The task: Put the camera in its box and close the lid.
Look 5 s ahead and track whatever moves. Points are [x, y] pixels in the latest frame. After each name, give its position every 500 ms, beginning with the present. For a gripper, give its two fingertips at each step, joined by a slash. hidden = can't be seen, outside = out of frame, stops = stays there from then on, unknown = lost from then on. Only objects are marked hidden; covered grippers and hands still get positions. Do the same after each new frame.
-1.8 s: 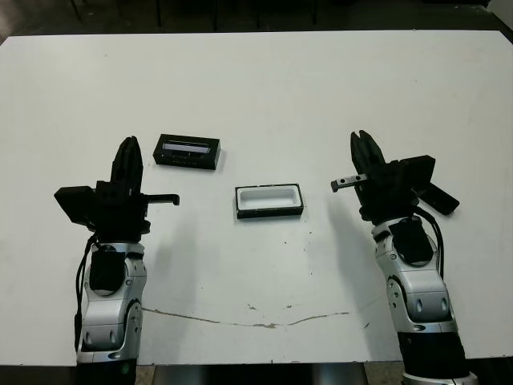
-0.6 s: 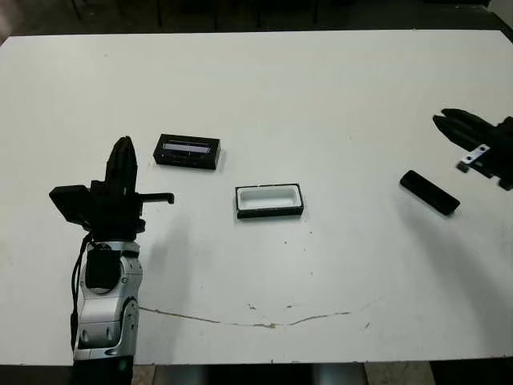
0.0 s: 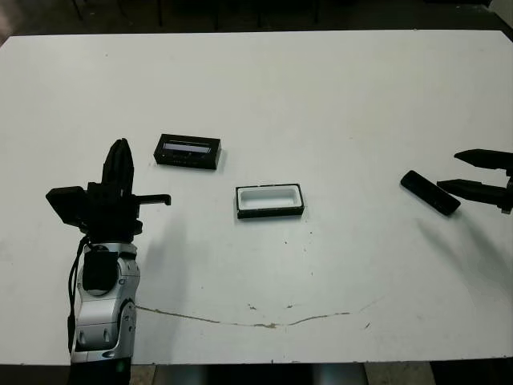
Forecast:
small black camera: [430, 192] [430, 192] [430, 192] [430, 192] [430, 192] [430, 192] [430, 192] [430, 193] [406, 139] [316, 139] [291, 168]
right gripper: [436, 184]/[454, 156] [434, 197]/[459, 156] [434, 204]/[461, 172] [419, 214]/[446, 183] [414, 219]/[441, 193] [410, 207]/[447, 186] [412, 203]/[432, 188] [418, 201]/[433, 187] [391, 148]/[406, 129] [309, 150]/[313, 128] [287, 179]/[288, 156]

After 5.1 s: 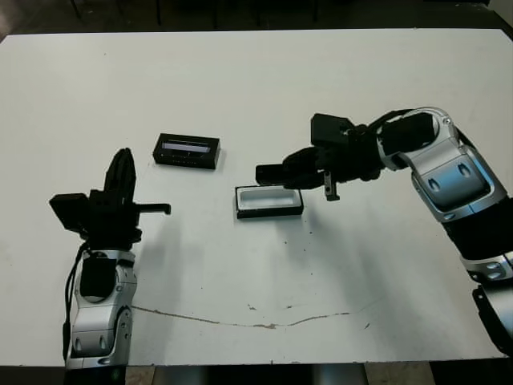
small black camera: [286, 174] [280, 182] [274, 189] [274, 194] [271, 196] stops
left gripper: [123, 149]/[128, 148] [125, 151]/[131, 151] [126, 153]/[131, 152] [127, 156]/[132, 155] stops
right gripper: [283, 185]/[283, 162] [278, 194]/[277, 171] [273, 201]/[270, 178] [273, 205]/[271, 181] [269, 206]/[268, 183] [267, 207]/[264, 183] [269, 201]/[265, 177] [279, 185]/[271, 129] [283, 143]/[310, 89] [283, 154]/[305, 124] [283, 173]/[293, 159]

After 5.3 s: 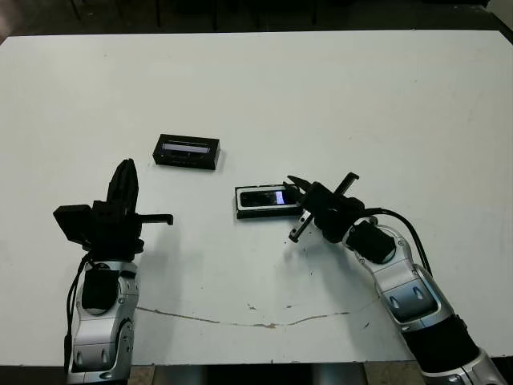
black box lid: [187, 152] [187, 152] [187, 152] [187, 152] [187, 152] [187, 152] [177, 156] [165, 165] [152, 176] [143, 184] [143, 185]
left gripper: [125, 160]/[131, 159] [137, 110]/[141, 111] [149, 61]/[152, 64] [158, 47]/[160, 51] [162, 86]/[163, 90] [166, 125]/[165, 129] [161, 140]/[160, 144] [154, 150]/[151, 153] [146, 160]/[143, 163] [140, 164]/[137, 167] [142, 160]/[139, 163]
right gripper: [283, 183]/[287, 176] [315, 159]/[320, 154] [347, 136]/[354, 131] [366, 131]/[373, 127] [366, 152]/[373, 149] [366, 174]/[373, 170] stops

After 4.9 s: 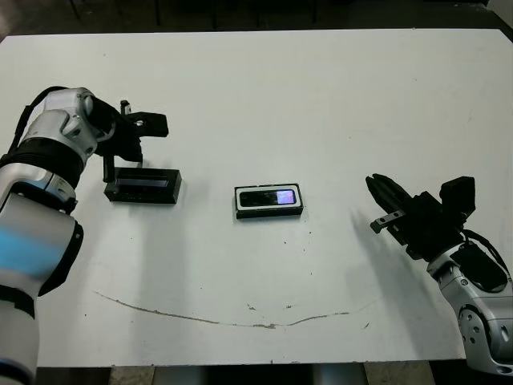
black box lid: [143, 185] [143, 185] [142, 186] [143, 188] [154, 190] [172, 195] [183, 197] stops
left gripper: [142, 160]/[139, 162] [142, 164]/[139, 167] [125, 168]/[123, 172] [111, 173]/[109, 177] [124, 180]/[122, 184] [144, 202]/[141, 207] [161, 229]/[160, 237] [158, 194]/[164, 214] [155, 159]/[169, 191] [162, 142]/[179, 189] [170, 149]/[183, 202]

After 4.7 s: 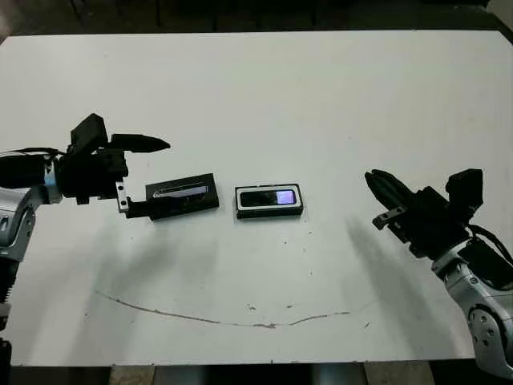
black box lid: [182, 197] [182, 197] [182, 197] [182, 197] [182, 195] [181, 191] [175, 170] [165, 137] [216, 154] [233, 174] [241, 192]
left gripper: [171, 146]/[186, 201] [170, 152]/[180, 203] [168, 160]/[176, 208] [167, 170]/[176, 215] [166, 176]/[178, 216] [165, 179]/[178, 211] [157, 164]/[175, 192] [145, 136]/[170, 164] [196, 146]/[213, 178] [214, 165]/[226, 196] [224, 181]/[233, 211]
right gripper: [366, 173]/[372, 170] [372, 176]/[378, 172] [377, 175]/[383, 172] [379, 175]/[386, 172] [380, 175]/[386, 172] [379, 176]/[386, 173] [373, 179]/[380, 175] [364, 182]/[370, 179] [366, 168]/[372, 165] [367, 164]/[374, 160] [368, 163]/[374, 159]

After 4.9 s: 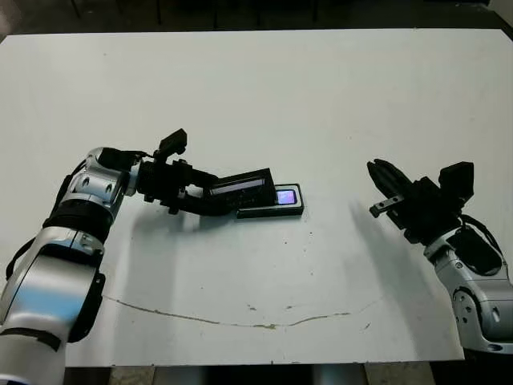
black box lid: [240, 192] [248, 192] [257, 192] [266, 192] [273, 197] [276, 201] [274, 202] [268, 200] stops
left gripper: [222, 181]/[231, 211] [230, 182]/[240, 213] [239, 183]/[250, 215] [247, 184]/[259, 217] [255, 185]/[264, 218] [259, 186]/[265, 220] [262, 182]/[263, 221] [251, 170]/[248, 219] [189, 156]/[204, 202] [163, 130]/[195, 170] [248, 138]/[271, 151]
right gripper: [368, 163]/[374, 159] [368, 163]/[375, 159] [369, 163]/[375, 159] [370, 164]/[376, 160] [374, 165]/[380, 162] [378, 168]/[384, 165] [379, 170]/[386, 167] [376, 169]/[383, 167] [371, 169]/[378, 166] [368, 168]/[374, 165] [371, 165]/[377, 162]

